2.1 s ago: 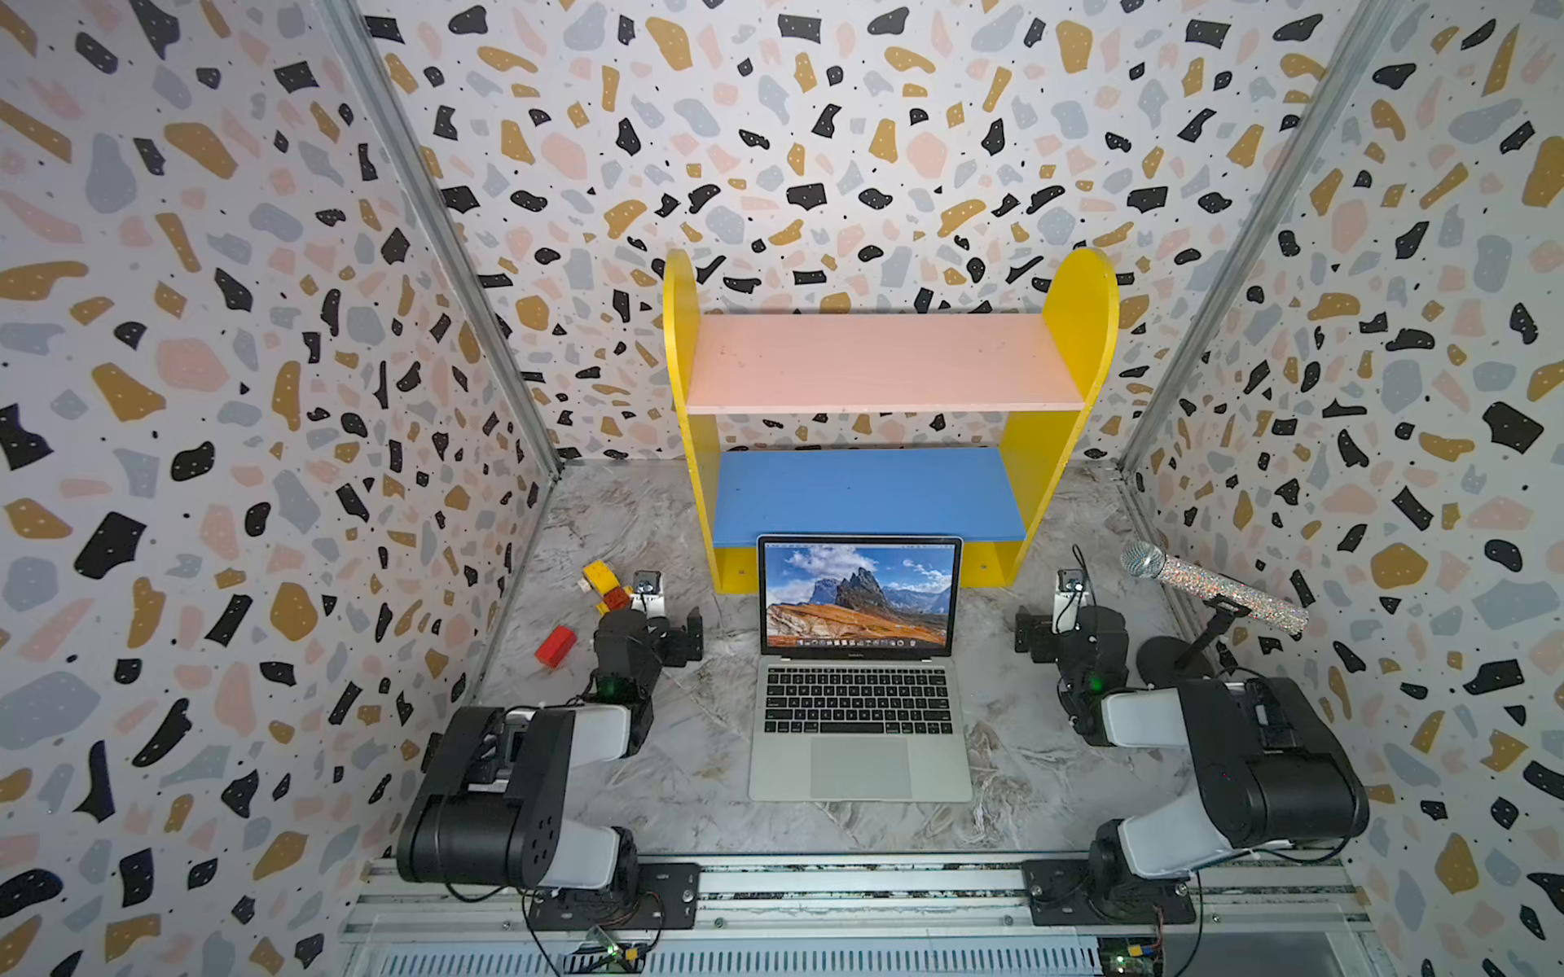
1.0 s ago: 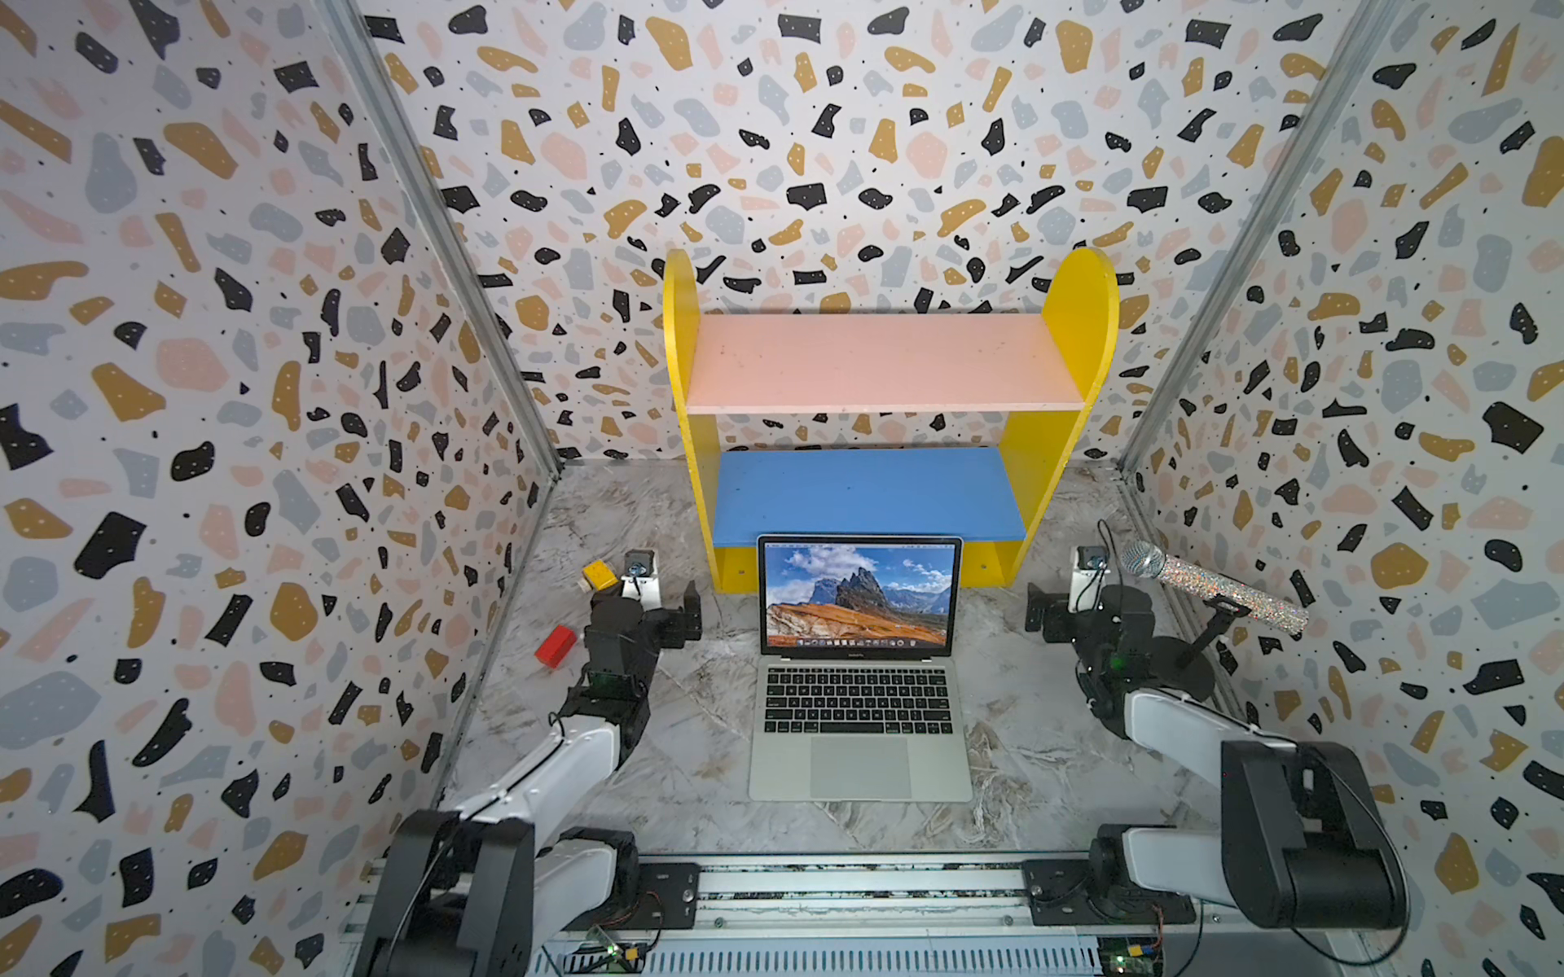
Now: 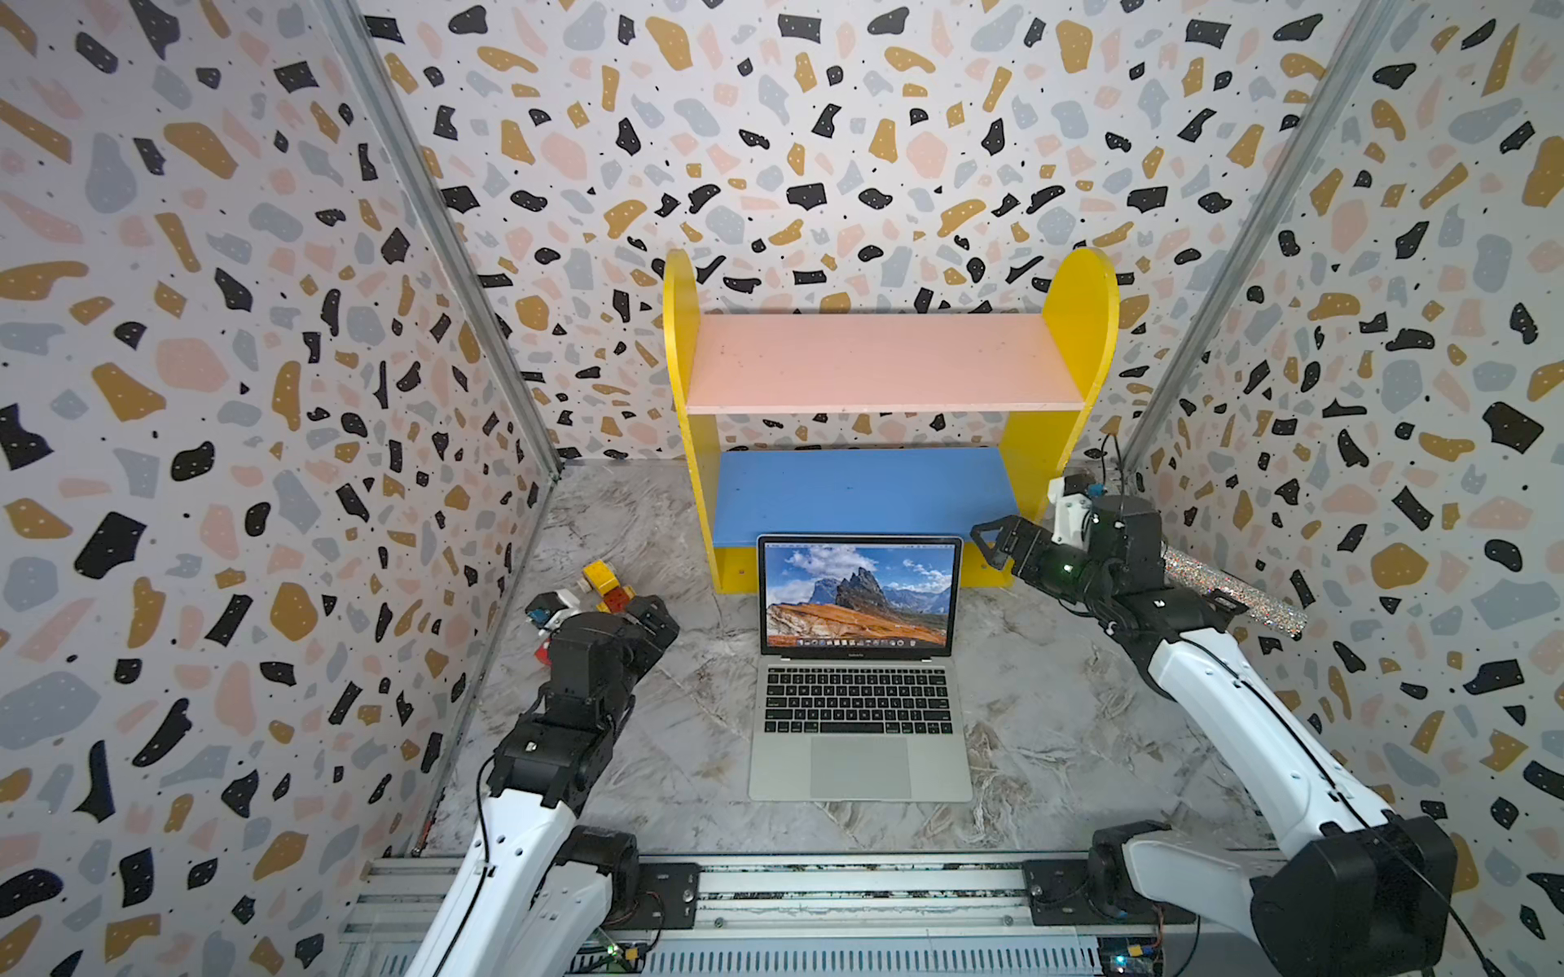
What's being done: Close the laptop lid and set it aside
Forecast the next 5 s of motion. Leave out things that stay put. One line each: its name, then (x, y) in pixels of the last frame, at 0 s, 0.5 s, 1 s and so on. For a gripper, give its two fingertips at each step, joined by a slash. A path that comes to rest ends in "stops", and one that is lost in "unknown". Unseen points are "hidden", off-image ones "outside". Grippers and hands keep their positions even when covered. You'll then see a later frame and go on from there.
robot's left gripper: (614, 648)/(657, 601) (639, 654)/(682, 609) (658, 675)/(700, 631) (703, 702)/(750, 669) (721, 747)/(773, 722) (731, 756)/(785, 734) (747, 749)/(799, 730) stops
robot's right gripper: (975, 530)/(1015, 552) (914, 531)/(965, 530) (859, 542)/(908, 528) (840, 533)/(889, 516) (833, 541)/(880, 524) (818, 555)/(857, 531) (819, 580)/(845, 547) (818, 583)/(838, 549) stops

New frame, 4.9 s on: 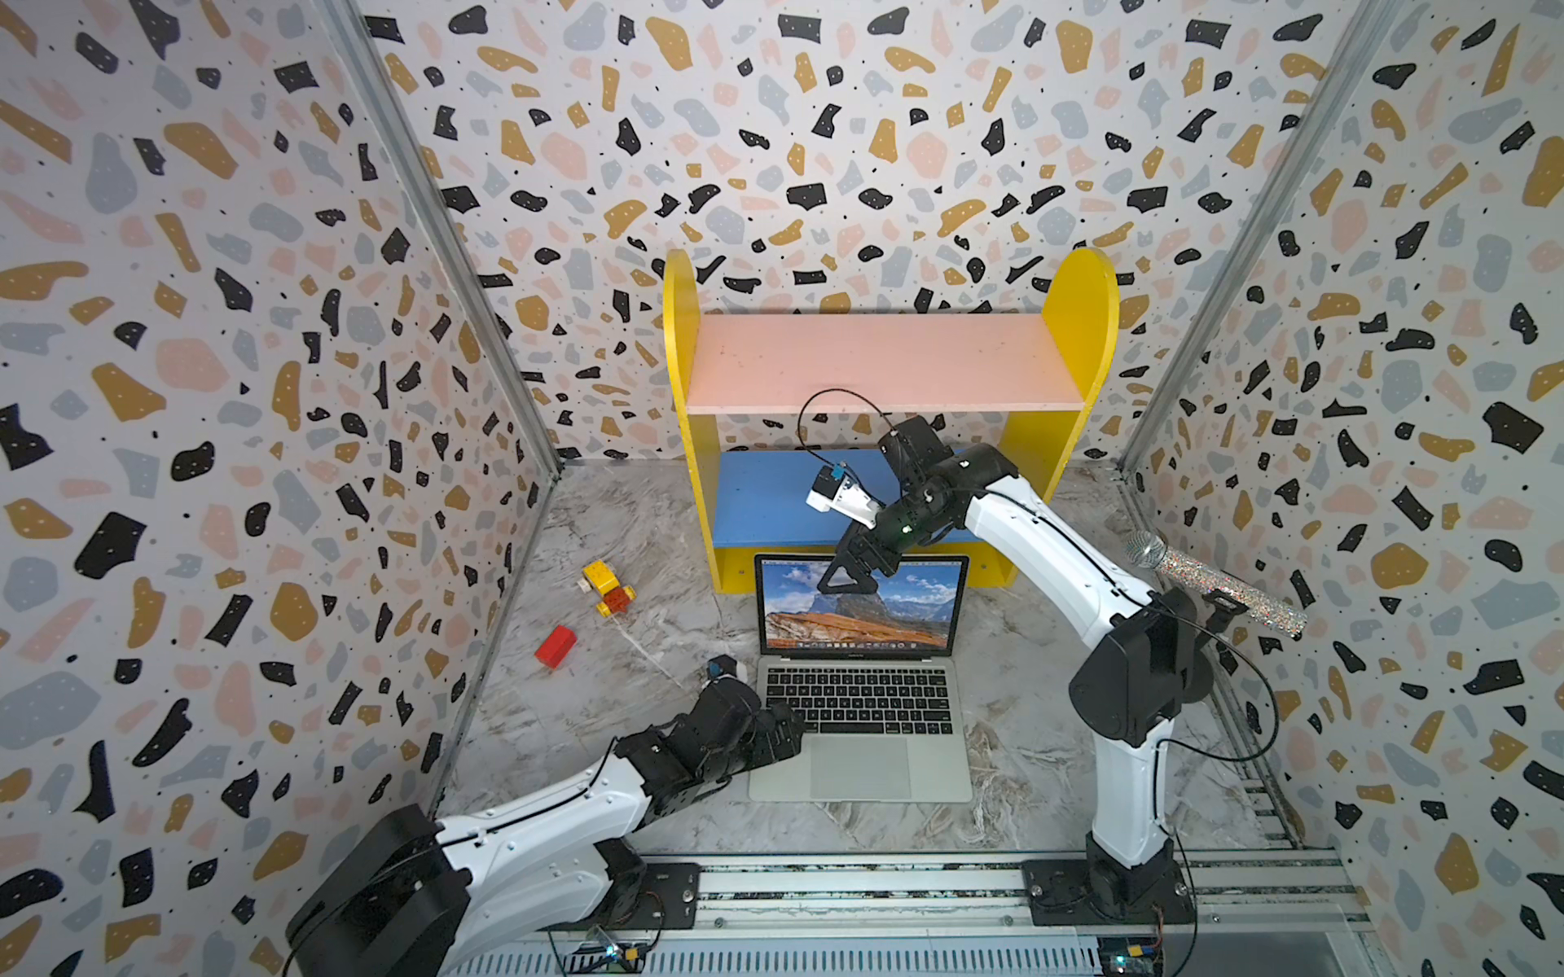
robot's left gripper: (753, 742)/(804, 722) (753, 742)/(804, 722) (752, 743)/(804, 723) (750, 744)/(802, 724) (750, 744)/(802, 724) (750, 745)/(801, 725) (749, 746)/(800, 725) (746, 747)/(798, 726) (737, 755)/(789, 733) (712, 763)/(767, 740) (701, 747)/(759, 725)
robot's right gripper: (819, 590)/(836, 555) (817, 594)/(834, 558) (817, 599)/(832, 562) (817, 606)/(832, 568) (816, 618)/(831, 579) (814, 623)/(829, 584) (814, 635)/(827, 593) (816, 643)/(829, 600) (816, 650)/(829, 605) (817, 658)/(829, 611) (817, 666)/(828, 618)

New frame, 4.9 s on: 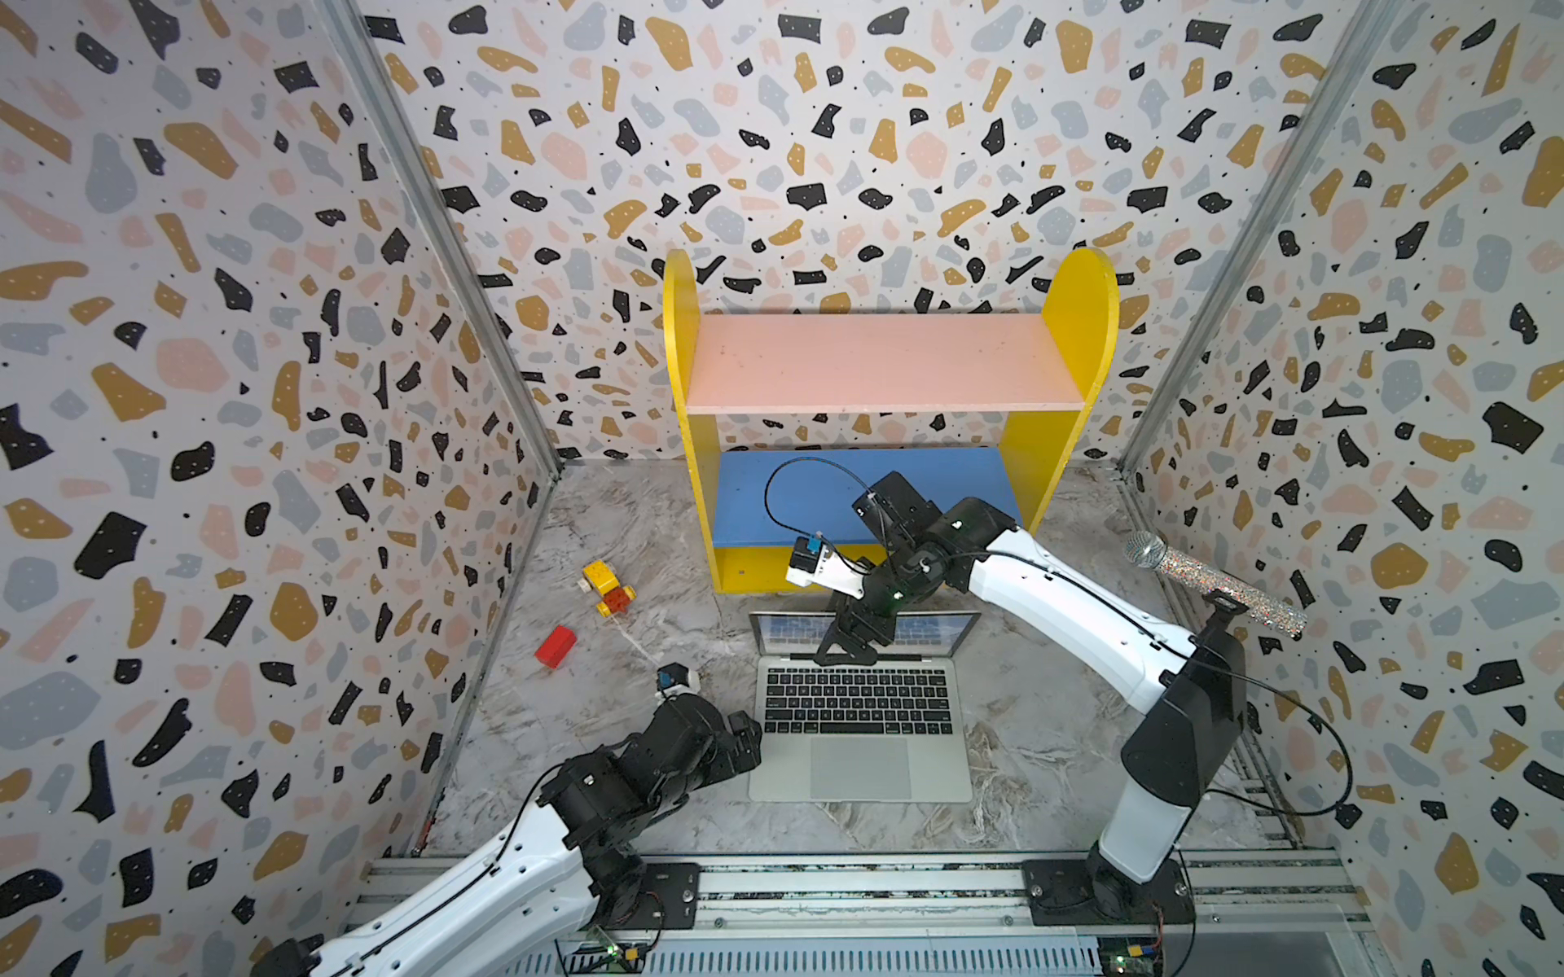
robot's left gripper: (704, 751)/(761, 729) (682, 714)/(743, 696) (672, 686)/(738, 674) (703, 649)/(769, 643) (721, 645)/(786, 639) stops
robot's right gripper: (817, 664)/(828, 616) (818, 672)/(829, 624) (818, 679)/(829, 630) (820, 689)/(830, 639) (822, 699)/(833, 650) (825, 710)/(837, 660) (825, 723)/(837, 673) (826, 737)/(839, 688) (830, 757)/(843, 709) (829, 766)/(843, 718) (828, 780)/(841, 732)

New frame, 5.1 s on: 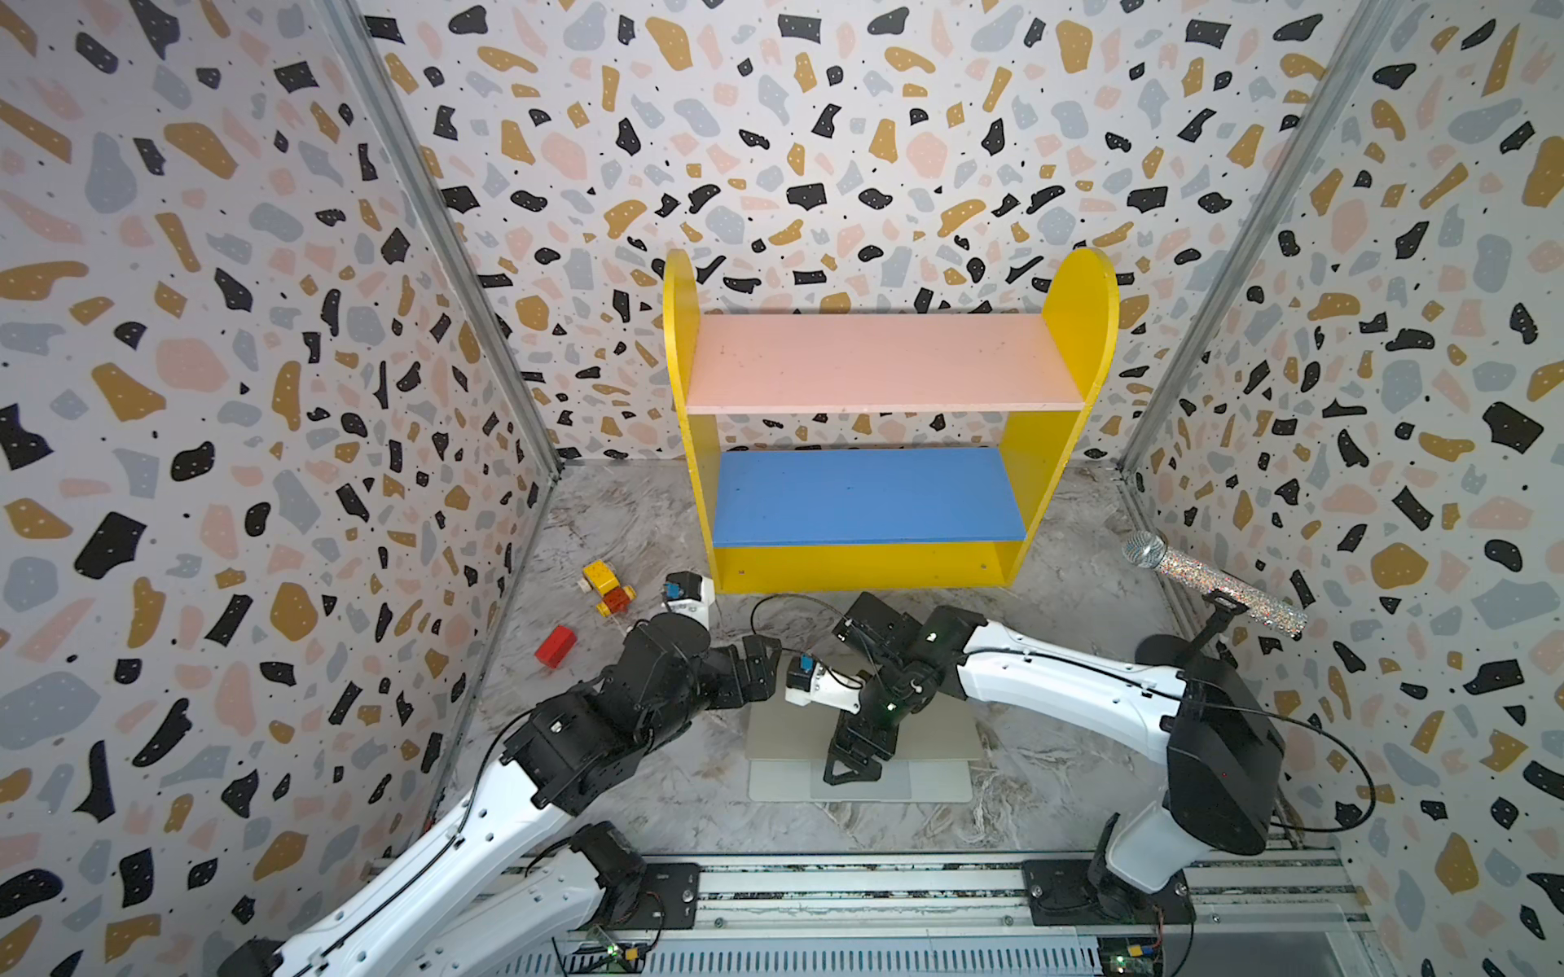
silver laptop: (860, 728) (860, 728) (860, 728) (860, 728) (860, 728) (860, 728) (862, 722) (864, 714) (865, 708) (864, 704) (868, 694)
robot's left gripper: (716, 651)/(778, 643) (715, 651)/(777, 643) (714, 651)/(776, 642) (713, 651)/(775, 642) (708, 667)/(772, 658) (710, 736)/(772, 723) (730, 763)/(777, 751) (762, 744)/(797, 731) (766, 733)/(796, 719) (772, 741)/(796, 729) (780, 746)/(797, 736)
robot's right gripper: (828, 782)/(841, 734) (826, 793)/(841, 747) (826, 805)/(843, 763) (828, 808)/(845, 766) (860, 754)/(887, 721) (937, 697)/(976, 703) (951, 718)/(981, 735) (943, 715)/(968, 734) (943, 694)/(964, 713) (943, 680)/(959, 700) (940, 666)/(949, 684)

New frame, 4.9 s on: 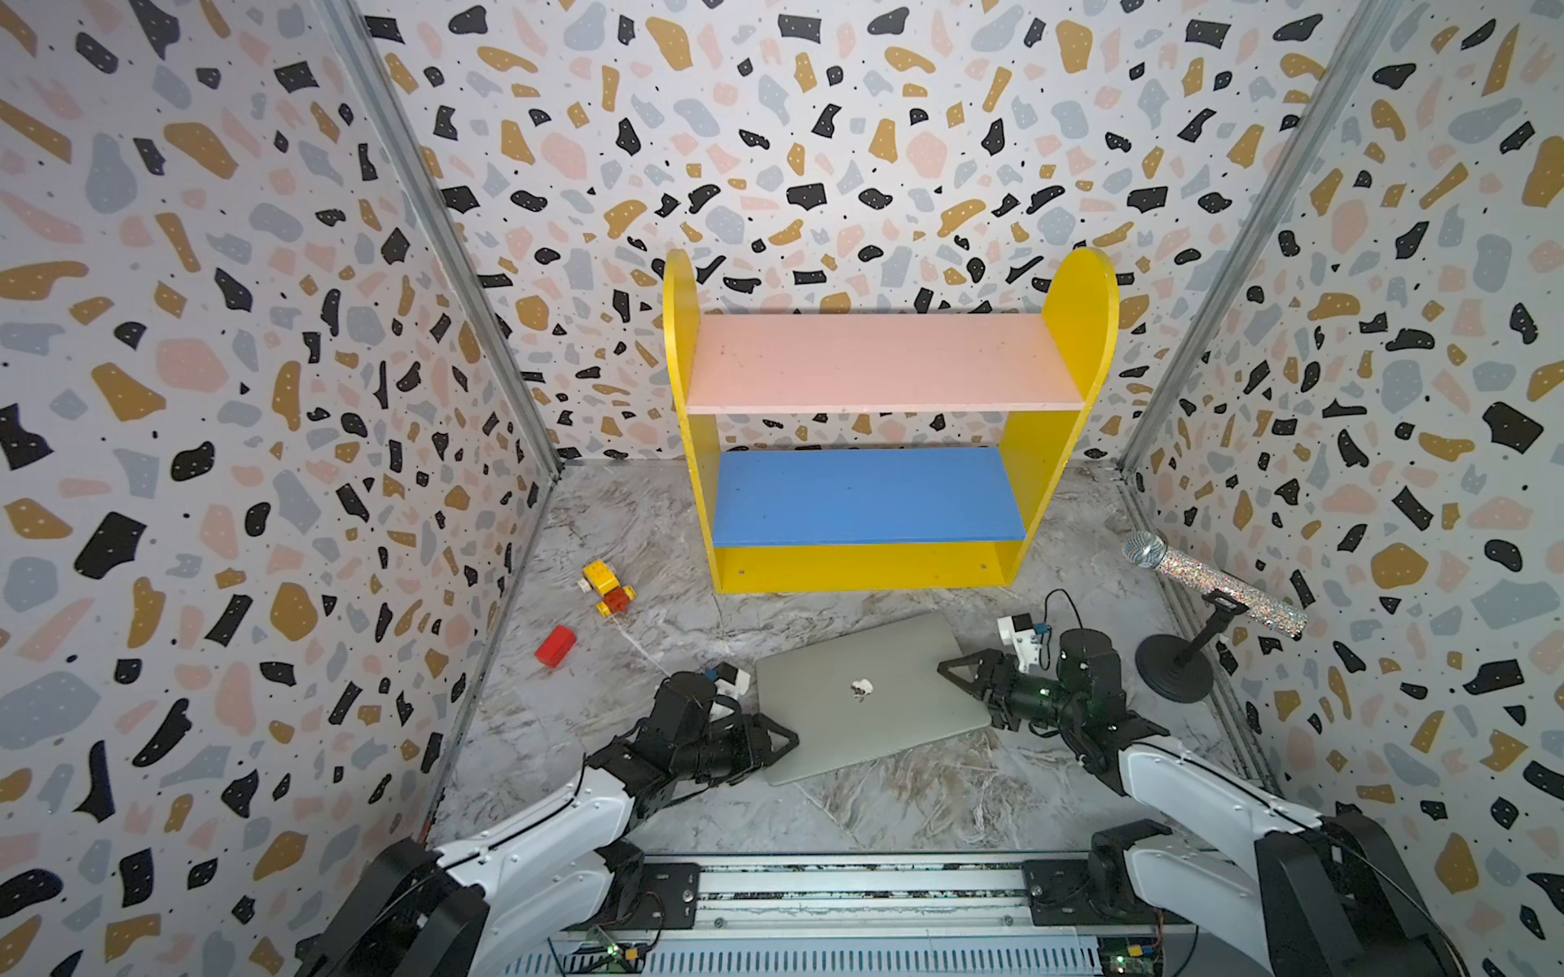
silver laptop: (868, 696) (868, 684) (875, 642) (885, 562) (882, 515) (880, 469) (878, 483) (879, 480) (881, 447) (880, 391) (876, 363)
robot's left gripper: (781, 749)/(799, 738) (783, 742)/(795, 733) (783, 691)/(794, 682) (784, 592)/(794, 584) (799, 513)/(807, 504) (799, 498)/(808, 487) (797, 526)/(805, 516) (799, 528)/(806, 519) (800, 499)/(808, 490) (799, 427)/(808, 413) (797, 389)/(805, 373)
robot's right gripper: (939, 667)/(949, 686) (947, 665)/(951, 673) (960, 636)/(962, 646) (970, 572)/(971, 582) (968, 499)/(969, 509) (971, 481)/(971, 491) (974, 499)/(973, 509) (978, 496)/(977, 506) (983, 467)/(982, 476) (978, 396)/(978, 405) (964, 354)/(963, 363)

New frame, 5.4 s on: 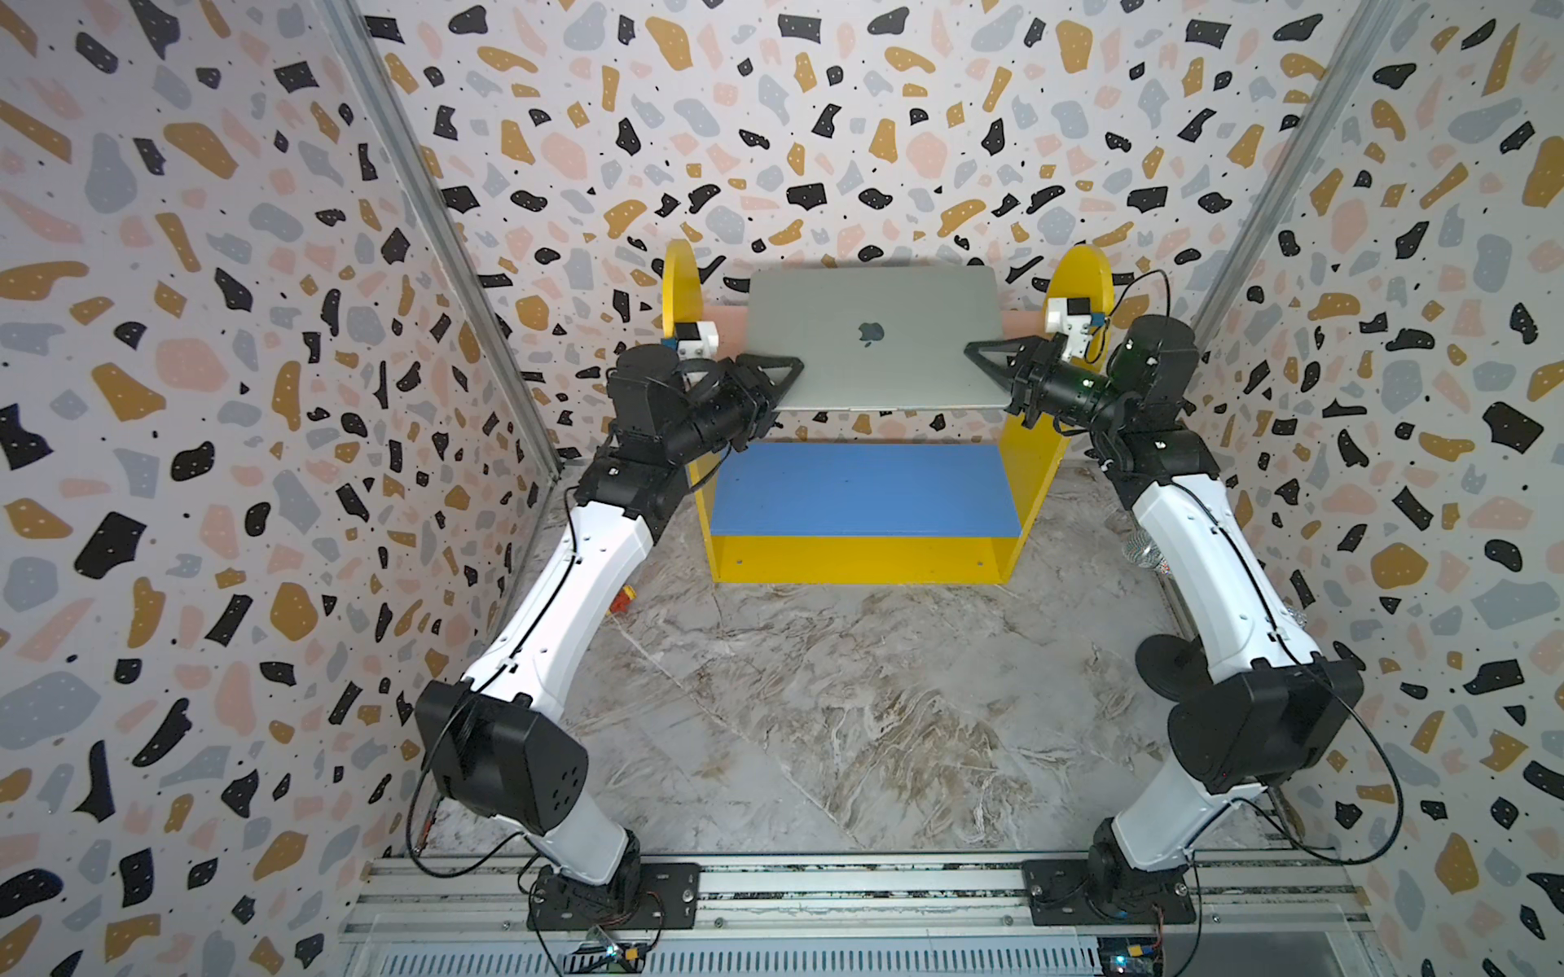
robot's left gripper: (796, 382)/(804, 364) (794, 403)/(805, 381) (791, 410)/(806, 381) (788, 410)/(807, 371) (787, 410)/(806, 371) (783, 406)/(798, 369) (775, 407)/(794, 359) (760, 416)/(783, 359) (769, 407)/(789, 357) (783, 386)/(802, 334) (785, 391)/(805, 339)
robot's right gripper: (963, 350)/(963, 360) (961, 366)/(962, 377) (960, 369)/(961, 378) (961, 367)/(961, 376) (963, 361)/(961, 369) (960, 371)/(957, 380) (961, 371)/(960, 381) (965, 372)/(963, 382) (969, 365)/(966, 385) (985, 340)/(985, 393) (1029, 342)/(1035, 388)

